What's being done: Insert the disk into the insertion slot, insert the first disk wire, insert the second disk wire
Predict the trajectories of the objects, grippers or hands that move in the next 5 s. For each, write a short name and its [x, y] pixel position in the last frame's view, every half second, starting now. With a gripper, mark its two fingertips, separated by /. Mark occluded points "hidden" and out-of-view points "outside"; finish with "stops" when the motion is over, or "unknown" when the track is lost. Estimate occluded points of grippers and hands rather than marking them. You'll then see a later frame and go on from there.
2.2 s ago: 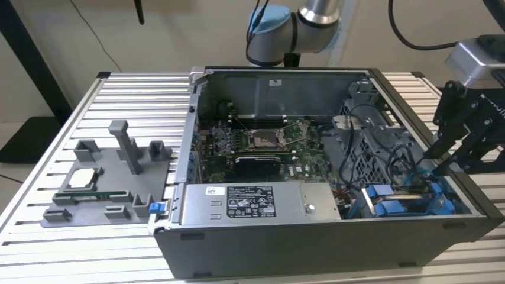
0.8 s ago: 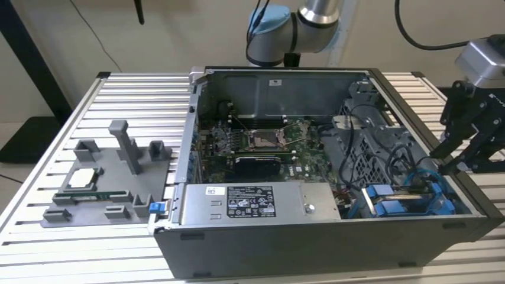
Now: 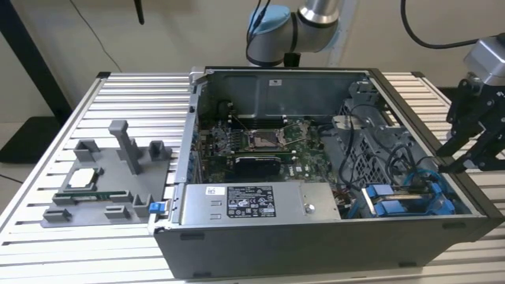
black disk wire: [424, 160] [424, 160] [424, 160] [424, 159] [425, 159] [424, 158] [424, 157] [421, 154] [417, 151] [411, 150] [399, 151]
gripper: [440, 132]/[473, 182] [439, 133]/[471, 182] [437, 137]/[469, 185] [445, 165]/[445, 165] [445, 166]/[445, 166] [445, 166]/[445, 166] [445, 165]/[445, 165] [441, 161]/[441, 161] [437, 159]/[437, 159] [429, 158]/[429, 158] [420, 157]/[420, 157]

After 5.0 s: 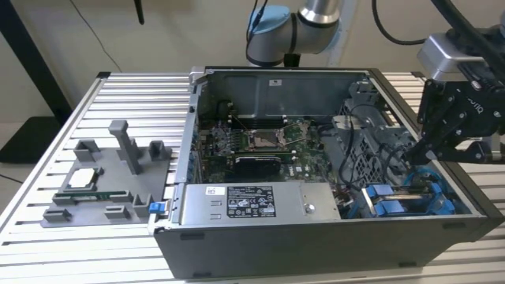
black disk wire: [399, 151] [393, 153] [390, 157] [390, 161] [390, 162] [391, 164] [392, 166] [393, 168] stops
gripper: [420, 157]/[420, 157] [407, 157]/[407, 157] [404, 163]/[404, 163] [405, 171]/[405, 171] [406, 175]/[406, 175] [406, 175]/[406, 175] [408, 177]/[408, 177] stops

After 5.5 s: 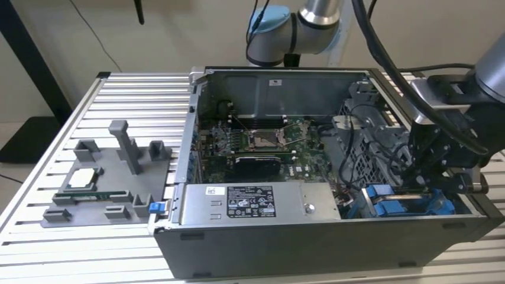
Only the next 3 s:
gripper: [410, 179]/[410, 179] [410, 180]/[410, 180] [409, 181]/[409, 181] [409, 182]/[409, 182] [407, 183]/[407, 183] [407, 147]/[433, 197] [412, 137]/[440, 189]

